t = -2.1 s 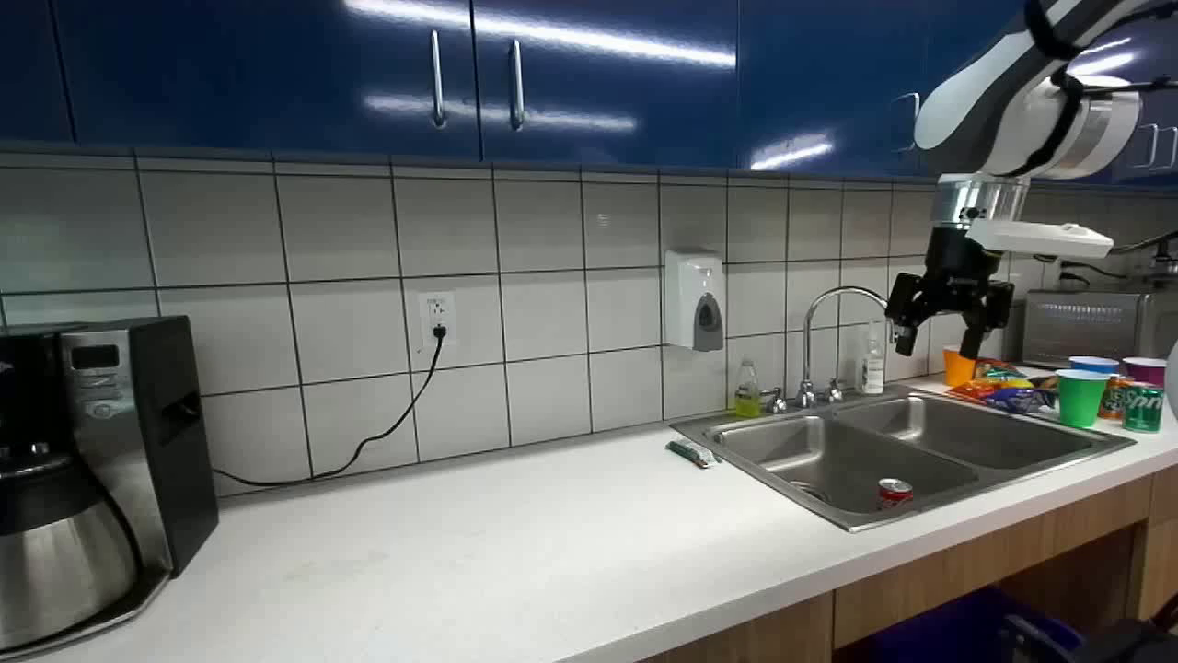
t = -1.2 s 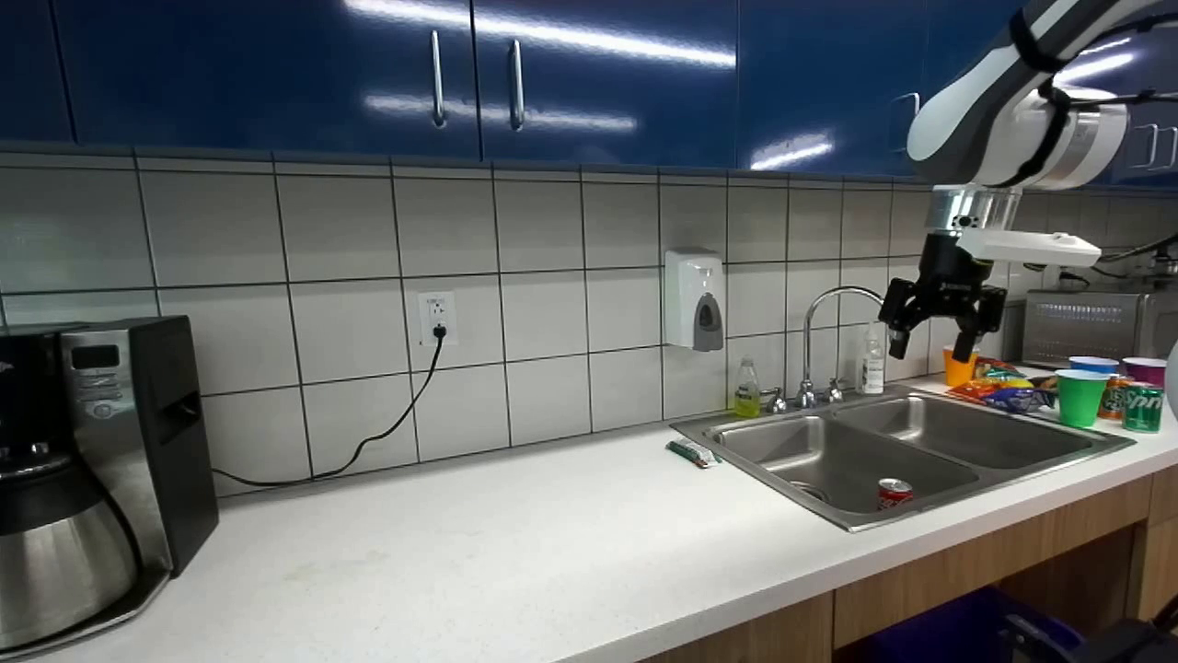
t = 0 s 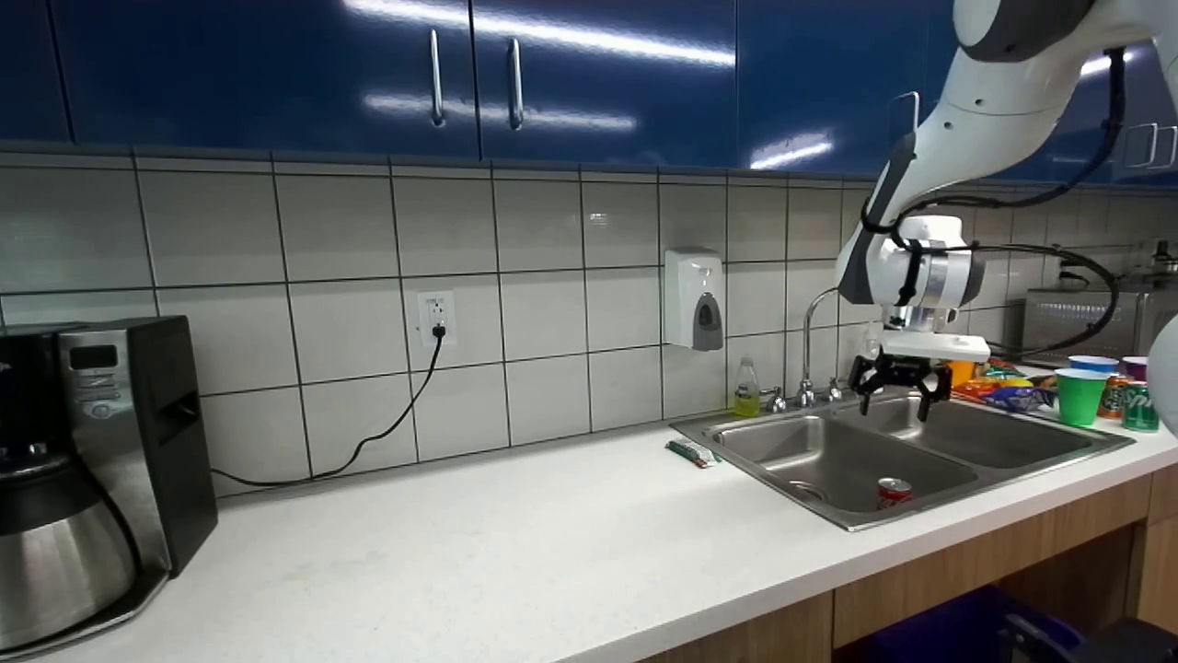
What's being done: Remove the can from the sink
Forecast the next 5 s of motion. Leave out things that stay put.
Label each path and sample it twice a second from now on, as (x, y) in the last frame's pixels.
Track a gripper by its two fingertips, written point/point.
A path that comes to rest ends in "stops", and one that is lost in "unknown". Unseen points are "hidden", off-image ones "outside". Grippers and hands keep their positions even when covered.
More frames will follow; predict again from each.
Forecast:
red Coca-Cola can: (893, 512) (893, 512) (893, 512) (893, 512) (893, 512) (893, 512) (895, 508) (893, 504) (889, 482) (884, 455) (880, 429)
gripper: (920, 418)/(867, 414) (918, 436)/(868, 433) (923, 467)/(873, 465) (925, 485)/(875, 484) (928, 499)/(878, 499) (927, 500)/(878, 500) (914, 503)/(881, 502) (913, 501)/(880, 500) (904, 473)/(872, 473) (900, 439)/(868, 439) (897, 423)/(864, 424)

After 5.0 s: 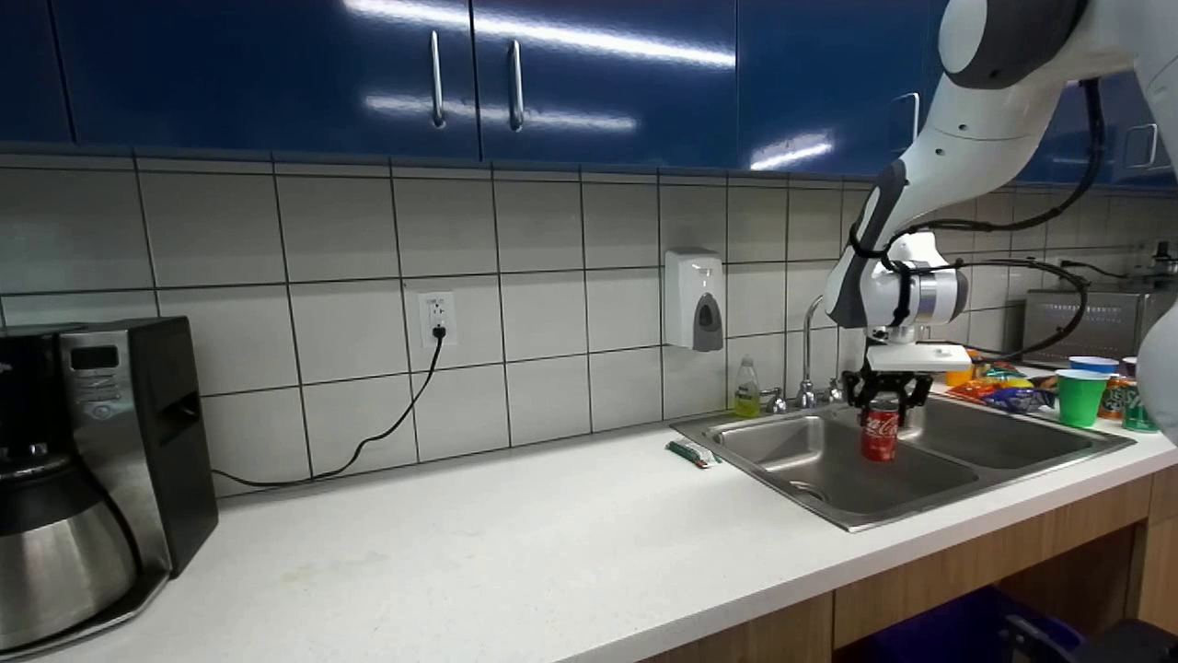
red Coca-Cola can: (880, 429) (855, 441) (823, 459) (806, 474) (799, 486) (801, 490) stops
gripper: (897, 423)/(864, 424) (873, 427)/(840, 429) (837, 444)/(806, 449) (815, 464)/(785, 471) (812, 472)/(782, 480) (814, 476)/(785, 484) (817, 481)/(788, 490) (816, 481)/(788, 490) (826, 475)/(784, 489) (826, 467)/(783, 480) (830, 448)/(787, 461)

